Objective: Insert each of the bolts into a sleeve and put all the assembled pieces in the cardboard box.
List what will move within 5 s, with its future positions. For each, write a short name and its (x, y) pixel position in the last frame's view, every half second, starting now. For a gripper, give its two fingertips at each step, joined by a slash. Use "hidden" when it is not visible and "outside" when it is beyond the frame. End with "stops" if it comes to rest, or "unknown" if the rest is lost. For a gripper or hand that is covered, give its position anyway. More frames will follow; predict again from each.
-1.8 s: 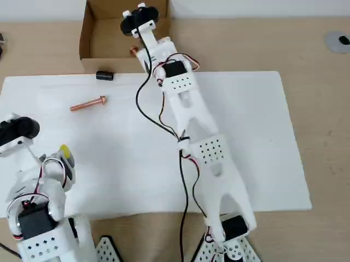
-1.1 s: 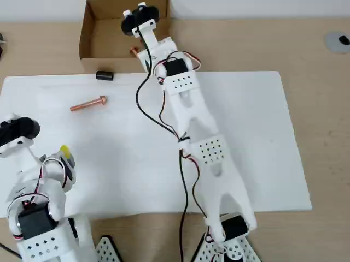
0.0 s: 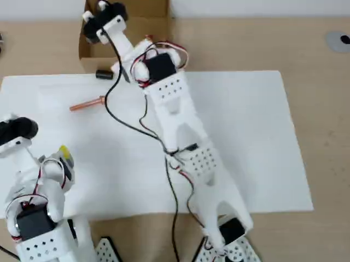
copper bolt: (89, 104) (89, 104) (89, 104) (89, 104) (89, 104) (89, 104) (89, 104) (89, 104) (89, 104) hidden (99, 108)
left gripper: (58, 150)/(63, 146) (56, 145)/(60, 141) (59, 124)/(68, 122) (66, 109)/(80, 108) (75, 102)/(92, 102) (76, 103)/(89, 111) (80, 100)/(89, 111) (87, 98)/(95, 110) (94, 94)/(101, 105) (102, 95)/(109, 107) (107, 102)/(111, 111)
right gripper: (124, 70)/(138, 59) (131, 89)/(139, 76) (147, 82)/(155, 69) (160, 78)/(168, 65) (169, 77)/(177, 64) (171, 77)/(178, 65) (171, 81)/(179, 68) (171, 82)/(179, 70) (172, 85)/(179, 72) stops

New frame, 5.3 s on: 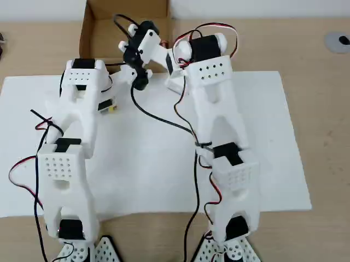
copper bolt: (100, 109) (100, 108) (43, 106) hidden hidden hidden hidden hidden hidden hidden hidden
left gripper: (109, 103)/(112, 111) (109, 102)/(113, 110) (71, 85)/(76, 90) (33, 93)/(39, 96) (2, 107)/(8, 108) (0, 114)/(5, 116) (0, 114)/(5, 116) (0, 114)/(5, 116) (0, 114)/(4, 117) outside outside
right gripper: (172, 86)/(179, 73) (172, 86)/(179, 73) (162, 90)/(168, 76) (133, 89)/(137, 72) (106, 85)/(108, 66) (105, 87)/(108, 70) (110, 83)/(113, 70) (109, 83)/(112, 71) (107, 82)/(110, 71) stops

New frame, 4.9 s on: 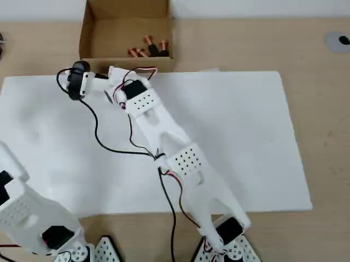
copper bolt: hidden hidden hidden (25, 133) (25, 134) (25, 134) (25, 134) (18, 135) (17, 135) (16, 135) (15, 138)
black sleeve: (103, 77) hidden hidden hidden hidden hidden hidden hidden hidden (159, 157) (159, 157)
left gripper: outside outside outside (16, 121)/(23, 118) (16, 122)/(23, 119) (16, 122)/(23, 120) (16, 122)/(23, 120) (10, 123)/(17, 121) (8, 124)/(15, 122) (8, 124)/(15, 122) (7, 127)/(14, 124)
right gripper: (108, 83)/(110, 73) (109, 84)/(112, 74) (120, 72)/(123, 62) (143, 68)/(149, 59) (148, 79)/(156, 72) (158, 122)/(165, 115) (159, 146)/(166, 140) (159, 152)/(166, 146) (160, 154)/(167, 148) (155, 158)/(162, 152) (154, 159)/(161, 153)

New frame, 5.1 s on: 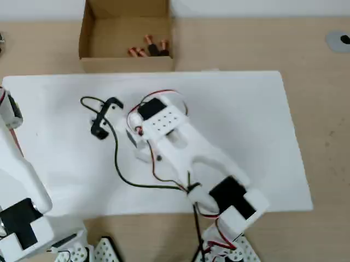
copper bolt: (15, 139) (16, 140) (16, 140) (16, 140) (16, 140) (20, 140) (40, 144) (60, 136) (80, 128) (97, 126) (108, 133)
black sleeve: (159, 157) (161, 155) hidden hidden hidden hidden hidden hidden hidden (143, 156) (142, 156)
left gripper: (7, 127)/(14, 124) (8, 128)/(15, 126) (8, 128)/(15, 126) (8, 128)/(15, 126) (8, 128)/(15, 126) (12, 128)/(19, 126) (33, 129)/(42, 126) (51, 124)/(61, 121) (69, 119)/(81, 115) (85, 119)/(97, 115) (97, 126)/(110, 123)
right gripper: (154, 159)/(161, 153) (155, 157)/(162, 151) (153, 158)/(160, 152) (151, 156)/(158, 149) (149, 146)/(156, 139) (148, 137)/(156, 129) (155, 126)/(166, 118) (149, 140)/(160, 132) (143, 155)/(155, 146) (140, 163)/(151, 154) (139, 163)/(150, 154)

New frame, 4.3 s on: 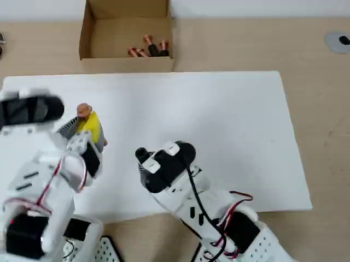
copper bolt: (92, 123) (104, 130) (115, 138) (124, 143) (129, 141) (130, 133) (128, 129) (128, 128) (128, 128) (129, 133) (130, 137)
left gripper: (80, 116)/(92, 112) (92, 123)/(105, 120) (104, 130)/(118, 127) (113, 135)/(127, 133) (117, 132)/(131, 130) (118, 124)/(132, 122) (116, 120)/(129, 117) (116, 119)/(129, 117) (115, 120)/(129, 117) (116, 124)/(131, 122) (118, 129)/(133, 127)

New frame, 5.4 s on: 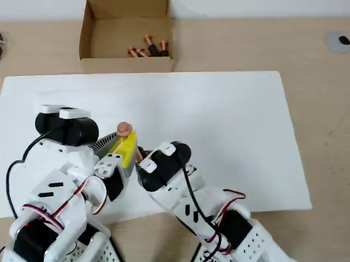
copper bolt: (131, 141) (122, 135) (120, 132) (127, 134) (129, 135) (129, 135) (129, 134) (129, 137) (129, 142) (134, 146) (146, 143)
black sleeve: (141, 154) (141, 154) (140, 154) (140, 154) (141, 154) (140, 155) (140, 156) (139, 156) (139, 155) (141, 153) (147, 144)
left gripper: (119, 133)/(134, 132) (110, 127)/(124, 124) (108, 122)/(122, 120) (115, 125)/(129, 122) (117, 126)/(131, 124) (117, 126)/(131, 123) (119, 124)/(131, 121) (118, 127)/(132, 125) (116, 133)/(131, 132) (120, 142)/(131, 142) (117, 145)/(119, 146)
right gripper: (137, 161)/(148, 152) (137, 161)/(148, 152) (137, 161)/(148, 152) (137, 161)/(148, 152) (137, 161)/(148, 152) (136, 162)/(148, 153) (136, 162)/(147, 154) (135, 162)/(146, 152) (134, 161)/(145, 150) (135, 157)/(146, 146) (139, 146)/(152, 135)

